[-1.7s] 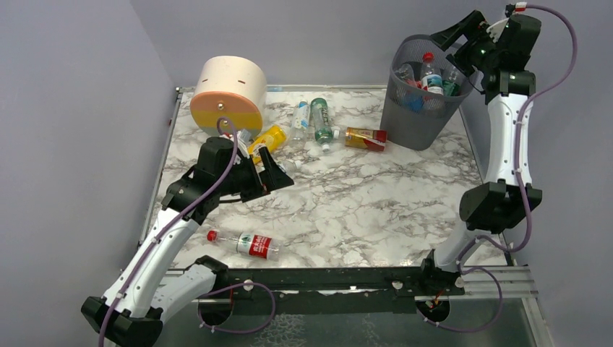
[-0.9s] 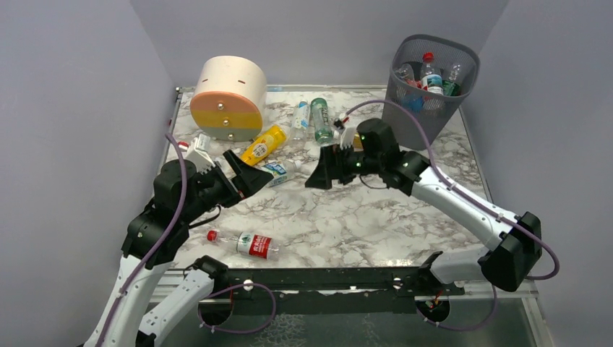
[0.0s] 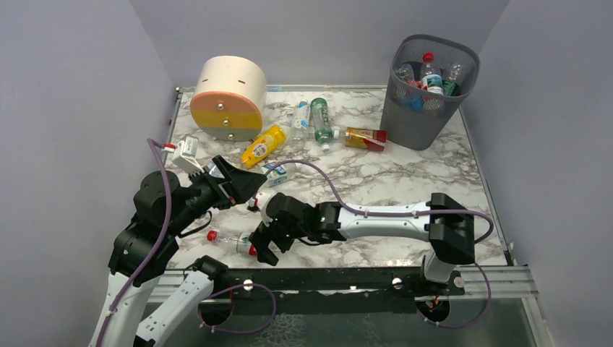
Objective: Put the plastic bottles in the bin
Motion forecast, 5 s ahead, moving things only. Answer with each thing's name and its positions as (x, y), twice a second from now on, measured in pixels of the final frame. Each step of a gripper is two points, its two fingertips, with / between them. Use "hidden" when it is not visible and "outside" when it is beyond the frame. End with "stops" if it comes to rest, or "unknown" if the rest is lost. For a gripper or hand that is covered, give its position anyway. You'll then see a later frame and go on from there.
clear bottle with red label and cap: (245, 243) (245, 243) (246, 243) (260, 226) (290, 188) (342, 121) (393, 53) (439, 32) (428, 56) stops
left gripper: (267, 177)/(217, 155) (268, 174)/(218, 153) (268, 172)/(219, 150) (268, 172)/(219, 150) (268, 172)/(219, 150) (269, 172)/(221, 150) (270, 172)/(223, 151) (270, 173)/(224, 151) (272, 172)/(227, 149) (280, 169)/(243, 142) (284, 172)/(272, 137)
right gripper: (251, 236)/(268, 265) (247, 241)/(268, 265) (248, 241)/(269, 261) (271, 230)/(292, 254) (299, 196)/(316, 224) (341, 135)/(359, 158) (384, 75)/(401, 91) (427, 53)/(446, 69) (430, 53)/(450, 72) (432, 51)/(455, 69) (399, 73)/(428, 90)

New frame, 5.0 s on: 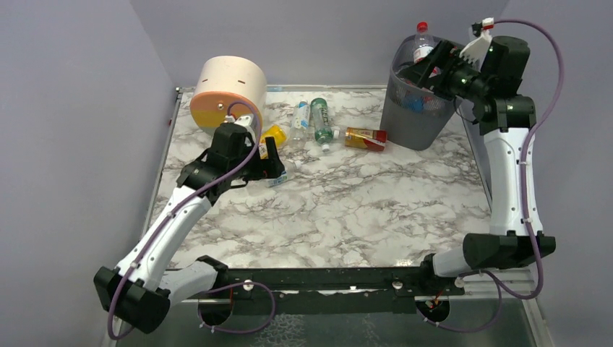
clear bottle with blue-green label: (271, 174) (271, 174) (275, 175) (283, 174) (284, 174) (286, 173) (286, 168) (297, 165) (316, 161) (324, 160) (327, 156)
left gripper: (284, 172)/(272, 137) (282, 171)/(278, 138) (279, 173)/(279, 140) (279, 184)/(277, 151) (286, 191)/(286, 158) (292, 196)/(292, 163) (291, 191)/(290, 159) (300, 188)/(294, 156) (317, 187)/(301, 153) (324, 188)/(304, 152) (321, 189)/(296, 154)
right gripper: (398, 73)/(428, 90) (377, 115)/(404, 128) (368, 136)/(394, 146) (365, 143)/(390, 153) (362, 149)/(388, 158) (358, 154)/(385, 162) (355, 156)/(382, 163) (341, 156)/(366, 163) (319, 155)/(343, 161) (311, 152)/(337, 157) (316, 144)/(340, 150)

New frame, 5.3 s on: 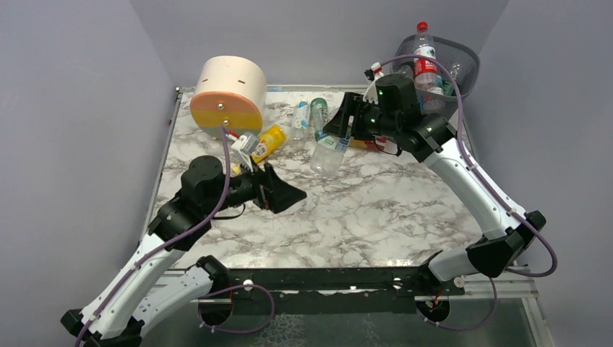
clear bottle with blue-green label: (331, 150) (377, 92) (425, 50) (454, 41) (457, 45) (450, 70) (449, 81) stops
left gripper: (306, 196)/(268, 163) (307, 207)/(275, 172) (311, 210)/(285, 173) (315, 209)/(294, 171) (318, 208)/(299, 171) (319, 208)/(300, 171) (321, 203)/(303, 166) (313, 187)/(294, 151) (305, 176)/(286, 143) (305, 179)/(284, 146) (305, 181)/(282, 148)
right gripper: (324, 128)/(346, 138) (375, 70)/(395, 83) (434, 30)/(449, 48) (463, 29)/(472, 48) (466, 25)/(469, 47) (456, 23)/(459, 48) (445, 19)/(455, 39) (378, 61)/(393, 76) (330, 102)/(348, 115) (336, 114)/(356, 122) (342, 125)/(363, 129)

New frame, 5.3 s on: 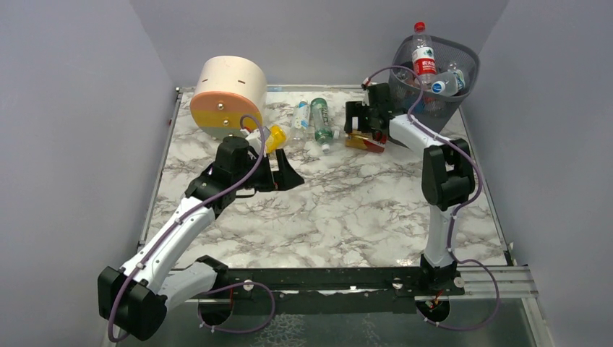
amber bottle with red-gold label: (362, 140) (363, 158) (360, 168) (358, 173) (355, 160) (360, 88) (393, 44) (408, 38) (410, 45) stops
left gripper: (305, 182)/(282, 150) (301, 191)/(276, 159) (301, 195)/(276, 163) (302, 197)/(279, 164) (300, 196)/(275, 165) (301, 194)/(278, 162) (302, 190)/(280, 158) (301, 190)/(280, 158) (301, 190)/(280, 158) (301, 190)/(280, 158) (308, 176)/(290, 143)
right gripper: (346, 131)/(368, 133) (346, 149)/(368, 152) (342, 162)/(364, 164) (342, 172)/(363, 171) (346, 163)/(365, 163) (352, 95)/(370, 104) (385, 50)/(404, 64) (400, 40)/(420, 56) (403, 45)/(422, 60) (411, 40)/(429, 58) (406, 50)/(428, 67)

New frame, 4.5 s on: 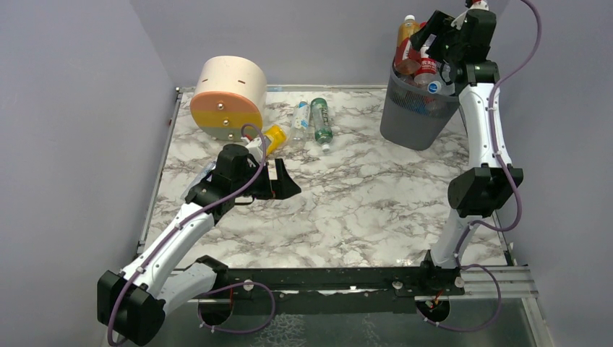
green-label bottle: (321, 123) (321, 123) (321, 123) (321, 123) (321, 123) (321, 129) (326, 141) (335, 149) (341, 149) (345, 137) (356, 104)
left gripper: (301, 190)/(280, 158) (308, 175)/(290, 143) (326, 153)/(313, 123) (341, 139)/(339, 110) (342, 139)/(345, 109) (335, 153)/(339, 123) (332, 171)/(329, 141) (336, 180)/(319, 151) (339, 182)/(315, 153) (342, 179)/(317, 149) (333, 170)/(307, 142)
right gripper: (411, 40)/(429, 57) (406, 50)/(428, 67) (380, 100)/(402, 115) (379, 120)/(401, 135) (377, 131)/(399, 146) (377, 135)/(398, 149) (372, 135)/(393, 147) (361, 131)/(385, 142) (349, 133)/(374, 143) (347, 121)/(370, 130) (361, 85)/(381, 98)

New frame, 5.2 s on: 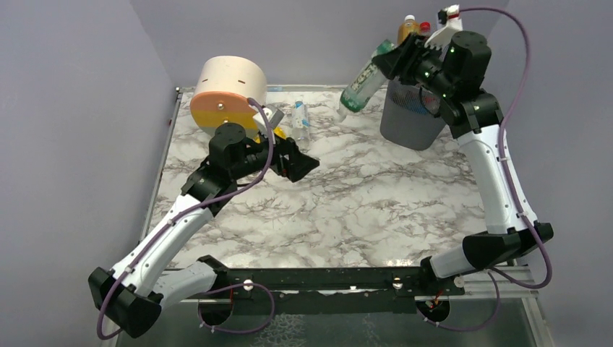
green-label bottle: (365, 81) (413, 45) (442, 23) hidden hidden hidden (453, 54) stops
left gripper: (319, 163)/(291, 138) (313, 176)/(288, 150) (310, 183)/(287, 156) (311, 182)/(288, 154) (311, 182)/(288, 153) (312, 182)/(288, 153) (312, 182)/(288, 153) (314, 177)/(294, 146) (317, 163)/(304, 132) (318, 148)/(308, 118) (318, 135)/(310, 105)
right gripper: (374, 60)/(391, 77) (417, 30)/(429, 45) (447, 18)/(456, 32) (450, 31)/(462, 43) (445, 36)/(461, 45) (441, 34)/(459, 44) (438, 32)/(457, 43) (412, 48)/(432, 66) (399, 71)/(422, 89) (415, 65)/(437, 87) (434, 54)/(454, 80)

